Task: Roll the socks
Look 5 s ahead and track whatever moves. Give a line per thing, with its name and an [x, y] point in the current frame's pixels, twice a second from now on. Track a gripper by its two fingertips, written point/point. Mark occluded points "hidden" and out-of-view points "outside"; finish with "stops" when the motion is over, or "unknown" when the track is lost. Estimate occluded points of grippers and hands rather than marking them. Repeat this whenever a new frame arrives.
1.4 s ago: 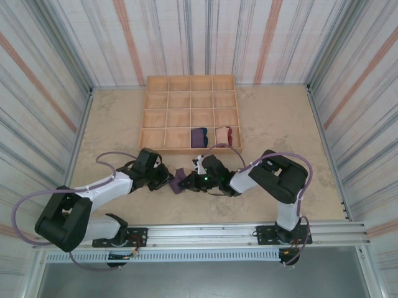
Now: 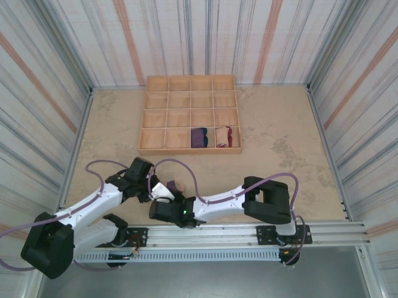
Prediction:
purple and beige rolled socks: [174, 189] hidden hidden [174, 182] [176, 181] [177, 180] [182, 179] [186, 178] [186, 172] [186, 165] [182, 145]
robot's left gripper: [161, 192]/[164, 191] [157, 194]/[168, 187] [158, 192]/[169, 184] [158, 191]/[168, 184] [164, 186]/[174, 179] [171, 181]/[174, 179] [177, 179]/[179, 178] [182, 179]/[185, 178] [180, 179]/[185, 178] [159, 182]/[176, 175] [150, 188]/[167, 180]
robot's right gripper: [166, 199]/[169, 196] [169, 191]/[170, 191] [173, 189]/[173, 188] [178, 185]/[179, 185] [180, 185]/[181, 185] [181, 185]/[181, 185] [185, 183]/[195, 185] [186, 182]/[197, 182] [188, 182]/[189, 182] [190, 178]/[191, 178] [185, 142]/[186, 142]

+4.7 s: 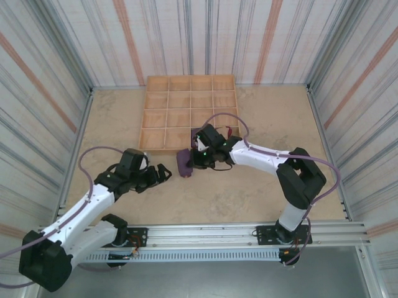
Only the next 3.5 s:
purple and beige rolled socks: [185, 163] [179, 133] [174, 135] stops
robot's left gripper: [153, 183]/[171, 174] [147, 190]/[165, 182] [146, 193]/[164, 185] [146, 193]/[164, 184] [143, 180]/[162, 173] [136, 151]/[156, 148] [117, 148]/[137, 147] [125, 142]/[145, 143]
robot's right gripper: [189, 165]/[189, 166] [181, 136]/[182, 137] [176, 139]/[177, 139] [175, 143]/[176, 144] [169, 138]/[184, 142] [190, 127]/[212, 124] [255, 132]/[278, 135] [273, 142]/[295, 146]

